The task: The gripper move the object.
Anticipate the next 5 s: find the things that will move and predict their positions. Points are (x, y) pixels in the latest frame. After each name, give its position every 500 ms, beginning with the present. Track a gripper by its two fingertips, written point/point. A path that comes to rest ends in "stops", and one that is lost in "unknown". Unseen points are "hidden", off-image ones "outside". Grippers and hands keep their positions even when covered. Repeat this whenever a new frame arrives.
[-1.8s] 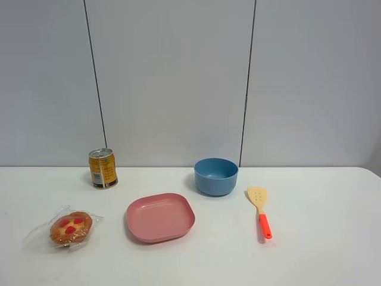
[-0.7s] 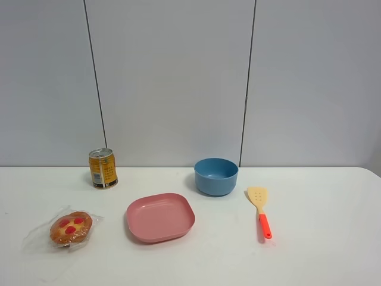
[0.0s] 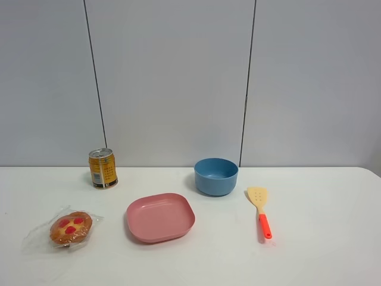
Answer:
plastic-wrapped pastry with red toppings: (70, 229) (70, 229) (70, 229) (70, 229) (70, 229) (71, 228) (73, 225) (77, 210) (103, 150) (182, 119) (206, 170)
black robot gripper: outside (83, 201)/(76, 180) (90, 219)/(85, 200) (99, 238)/(97, 221) (93, 238)/(93, 222) (87, 244)/(88, 226) (85, 244)/(85, 230) (84, 227)/(83, 214) (111, 169)/(104, 151) (190, 138)/(191, 116) (211, 190)/(212, 170)

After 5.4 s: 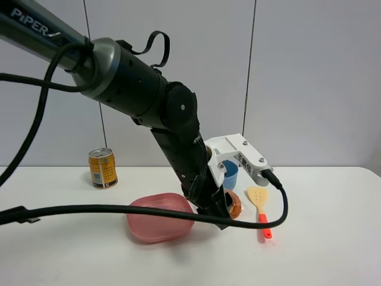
plastic-wrapped pastry with red toppings: (223, 206) (232, 193) (231, 202) (230, 209) (230, 212) (230, 216) (228, 220) stops
black robot gripper: (226, 226)/(228, 210) (238, 214)/(239, 196) (238, 223)/(239, 207) (238, 231)/(238, 214) (238, 235)/(238, 218) (240, 239)/(239, 221) (244, 239)/(249, 221) (253, 181)/(257, 163) (182, 125)/(184, 105) (63, 99)/(61, 75) outside

